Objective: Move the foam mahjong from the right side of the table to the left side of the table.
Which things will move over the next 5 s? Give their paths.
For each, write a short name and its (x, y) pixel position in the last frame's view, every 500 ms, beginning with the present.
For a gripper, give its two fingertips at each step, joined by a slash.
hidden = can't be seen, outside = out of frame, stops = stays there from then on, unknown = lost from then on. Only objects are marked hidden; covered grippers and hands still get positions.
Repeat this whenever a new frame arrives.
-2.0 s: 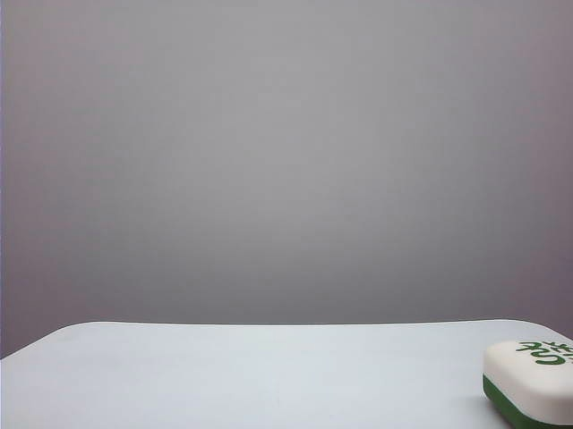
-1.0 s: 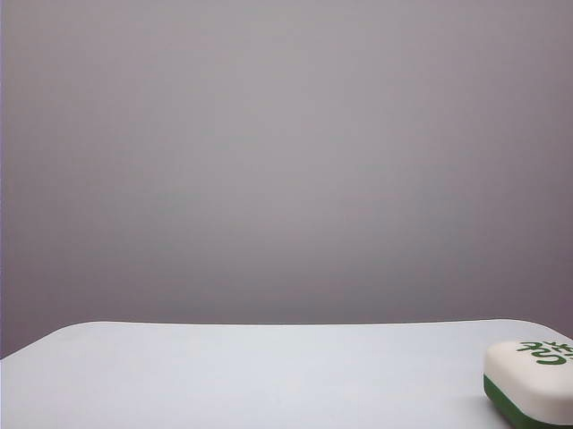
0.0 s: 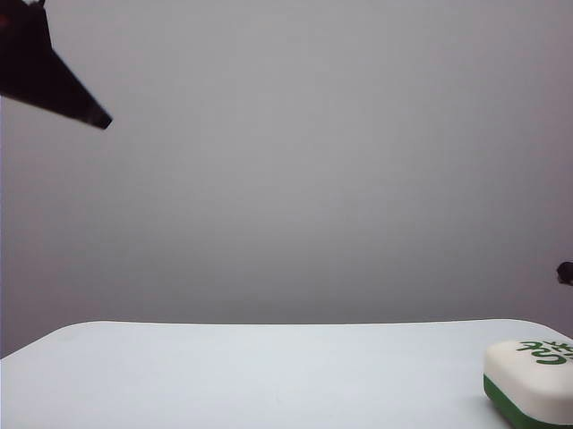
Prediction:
white and green foam mahjong tile: (548, 386) (519, 395) (489, 404) (461, 400) (389, 386) (308, 373) (253, 369) (193, 363) (172, 361) (152, 359) (124, 350)
robot's left gripper: (110, 125)/(110, 125) (120, 114)/(120, 114) (94, 98)/(94, 98) (73, 92)/(73, 92) (65, 97)/(65, 97) (57, 101)/(57, 101) (38, 86)/(38, 86) (22, 85)/(22, 85) (3, 70)/(3, 70) stops
robot's right gripper: outside (568, 372)/(568, 372) (554, 397)/(554, 397) (523, 404)/(523, 404) (433, 390)/(433, 390) (343, 362)/(343, 362) (297, 350)/(297, 350) (241, 368)/(241, 368) (210, 362)/(210, 362) (186, 363)/(186, 363) (149, 342)/(149, 342)

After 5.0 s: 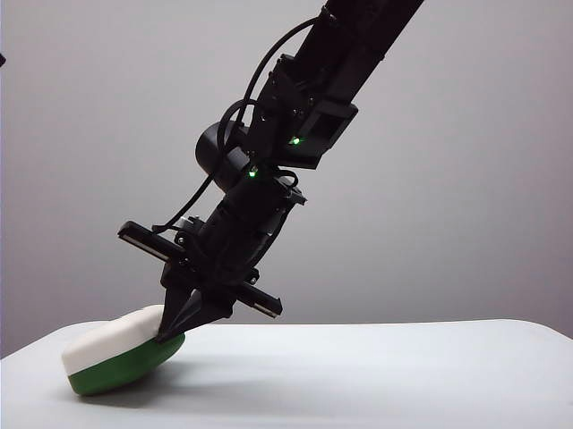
robot's left gripper: (4, 69)/(4, 69) (7, 66)/(7, 66) (11, 62)/(11, 62) (13, 62)/(13, 62) (2, 74)/(2, 74) outside outside outside outside outside outside
robot's right gripper: (149, 343)/(149, 343) (169, 362)/(169, 362) (165, 336)/(165, 336) (197, 353)/(197, 353) (254, 200)/(254, 200) (354, 50)/(354, 50) (567, 6)/(567, 6) outside outside outside outside

